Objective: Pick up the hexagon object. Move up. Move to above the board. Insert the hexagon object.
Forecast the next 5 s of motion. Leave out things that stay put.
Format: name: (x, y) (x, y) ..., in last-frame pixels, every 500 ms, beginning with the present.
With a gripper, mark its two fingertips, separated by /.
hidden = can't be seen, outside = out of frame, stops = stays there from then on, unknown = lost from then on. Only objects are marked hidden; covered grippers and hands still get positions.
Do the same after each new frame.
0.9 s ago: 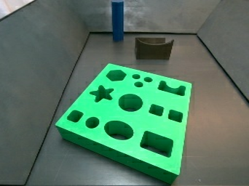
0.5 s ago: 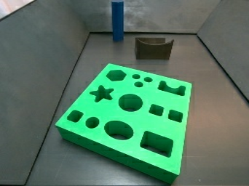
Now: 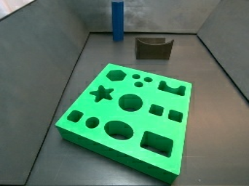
blue hexagonal prism: (118, 21) (118, 21) (119, 20) (119, 21) (119, 20) (119, 14) (119, 7) (118, 3) (117, 1) (116, 3) (115, 4)
gripper: (132, 0)/(110, 1) (131, 8)/(110, 9) (126, 9)/(114, 10) (124, 10)/(115, 10) (124, 9)/(115, 9) outside outside outside outside outside outside

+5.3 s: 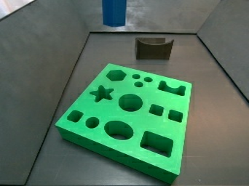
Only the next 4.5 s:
blue hexagonal prism: (114, 5) (115, 8) (116, 11) (118, 13) (123, 19) (123, 26) (119, 39) (117, 49) (118, 56) (118, 61)
gripper: outside outside outside outside outside (137, 2)/(117, 0) (129, 29)/(111, 27) (128, 33)/(111, 31) (127, 47)/(112, 45) (127, 53)/(112, 51)

